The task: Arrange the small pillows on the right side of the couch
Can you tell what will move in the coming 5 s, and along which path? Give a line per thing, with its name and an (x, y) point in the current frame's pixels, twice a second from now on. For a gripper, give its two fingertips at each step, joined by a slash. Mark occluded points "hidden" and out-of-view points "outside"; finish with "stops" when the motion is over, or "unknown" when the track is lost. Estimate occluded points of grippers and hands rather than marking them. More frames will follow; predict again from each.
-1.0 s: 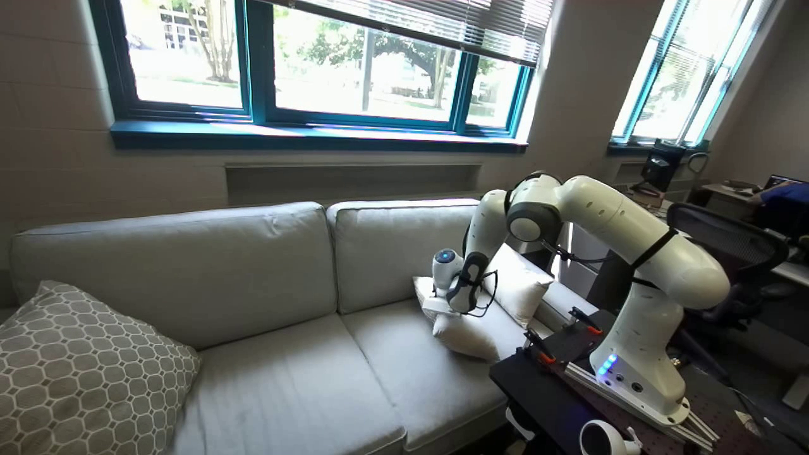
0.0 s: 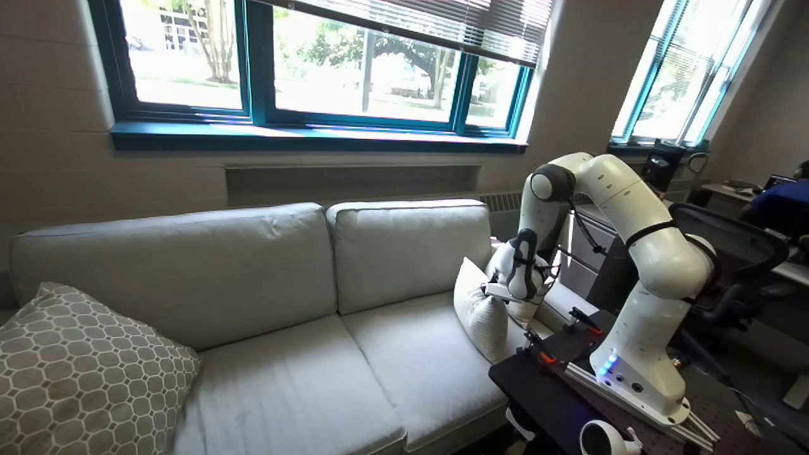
small white pillow: (482, 311) (491, 312) (497, 313) (500, 312) (504, 312) (508, 312) (511, 313) (514, 313) stops
gripper: (490, 302)/(489, 302) (521, 310)/(520, 310) (518, 307)/(517, 306) (520, 300)/(519, 299) (533, 301)/(532, 300) (537, 301)/(537, 300) (547, 300)/(547, 299) (534, 300)/(534, 299) (534, 300)/(527, 297) (541, 298)/(526, 291) (542, 292)/(525, 284)

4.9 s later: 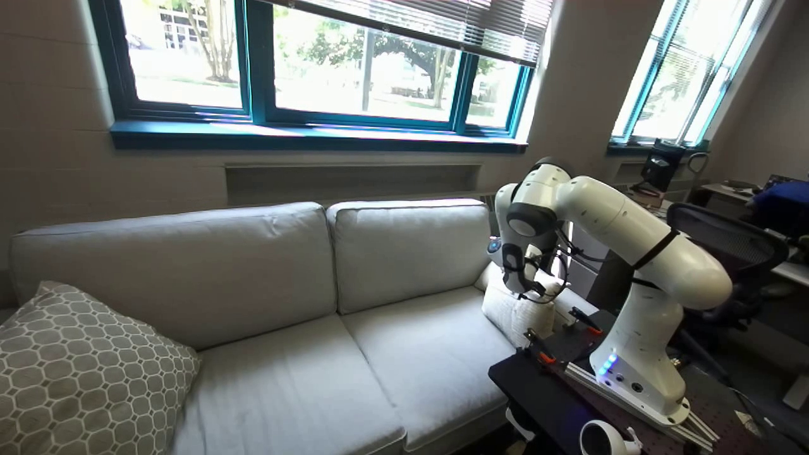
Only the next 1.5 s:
gripper: (542, 293)/(525, 285) (538, 287)/(520, 278) (518, 279)/(498, 269) (482, 270)/(461, 263)

